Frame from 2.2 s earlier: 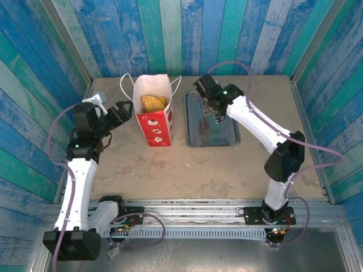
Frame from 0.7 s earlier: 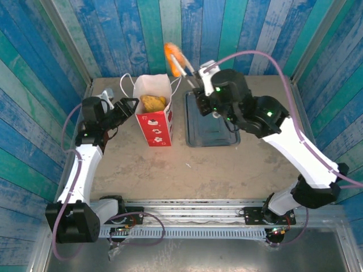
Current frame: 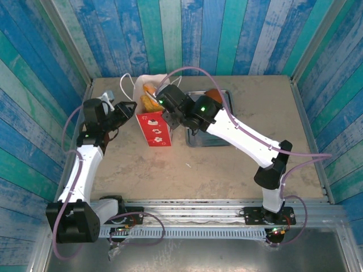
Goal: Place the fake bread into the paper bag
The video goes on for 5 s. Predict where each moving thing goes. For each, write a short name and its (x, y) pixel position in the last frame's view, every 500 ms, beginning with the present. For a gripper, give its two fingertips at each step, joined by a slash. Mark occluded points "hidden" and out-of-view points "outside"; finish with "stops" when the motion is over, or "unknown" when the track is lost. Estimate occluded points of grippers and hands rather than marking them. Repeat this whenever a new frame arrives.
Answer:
orange oblong bread: (153, 93) (152, 94) hidden hidden (162, 101) stops
round brown bun: (214, 98) (214, 98) (214, 98) (214, 98) (214, 98) (214, 98) (214, 98) (214, 98) (214, 98) (216, 97) (210, 87)
metal tongs with white tips: (167, 106) (166, 107) (167, 105) (193, 106) (219, 108) (227, 107) (223, 106) (220, 104) (217, 103) (219, 102) (217, 97)
robot's left gripper: (131, 108)/(136, 104) (132, 109)/(136, 105) (132, 109)/(136, 105) (126, 110)/(135, 103) (117, 112)/(132, 105) (118, 114)/(132, 106) (118, 114)/(132, 105) (118, 114)/(132, 105) (117, 114)/(132, 106) (118, 114)/(132, 105) (121, 112)/(135, 103)
robot's right gripper: (168, 112)/(175, 107) (167, 114)/(175, 107) (167, 112)/(176, 105) (182, 92)/(193, 86) (226, 99)/(236, 98) (222, 119)/(231, 117) (222, 114)/(233, 112) (217, 110)/(229, 108) (214, 108)/(226, 106) (217, 109)/(226, 107) (224, 102)/(234, 100)

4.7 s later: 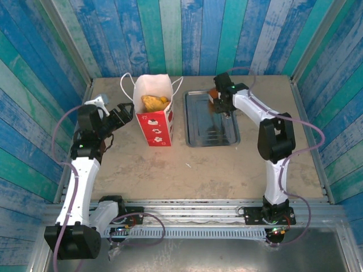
round brown bun: (217, 96) (206, 80) (194, 64) (178, 71) (161, 83) (153, 93) (152, 100) (151, 107) stops
metal tongs with white tips: (221, 102) (214, 94) (208, 85) (192, 90) (173, 98) (169, 99) (173, 95) (185, 94) (221, 106) (224, 125) (215, 126)
robot's left gripper: (119, 113)/(133, 105) (124, 110)/(136, 102) (132, 105)/(138, 99) (135, 101)/(138, 98) (137, 99)/(138, 98) (137, 99)/(138, 98) (137, 100)/(140, 97) (126, 105)/(137, 96) (113, 122)/(128, 115) (112, 142)/(126, 132) (112, 141)/(126, 130)
robot's right gripper: (219, 109)/(228, 107) (226, 99)/(236, 97) (211, 95)/(222, 91) (172, 101)/(181, 95) (167, 109)/(178, 103) (165, 110)/(177, 102) (165, 108)/(178, 100) (181, 99)/(195, 91) (222, 113)/(236, 109) (219, 130)/(231, 127) (211, 129)/(223, 126)

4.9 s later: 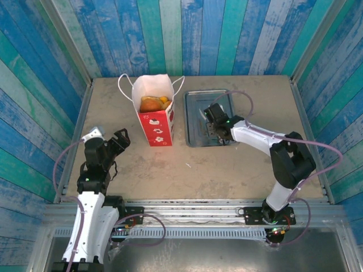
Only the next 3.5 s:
metal tongs with white tips: (215, 125) (214, 131) stops
robot's left gripper: (112, 141)/(125, 130) (111, 140)/(125, 129) (109, 136)/(123, 126) (102, 133)/(117, 122) (92, 131)/(109, 120) (96, 135)/(113, 124) (103, 130)/(121, 124) (110, 123)/(129, 120)
robot's right gripper: (212, 128)/(223, 125) (211, 137)/(224, 134) (210, 138)/(228, 135) (225, 115)/(247, 114) (258, 117)/(282, 121) (262, 129)/(284, 134) (253, 123)/(274, 125) (250, 123)/(271, 123)

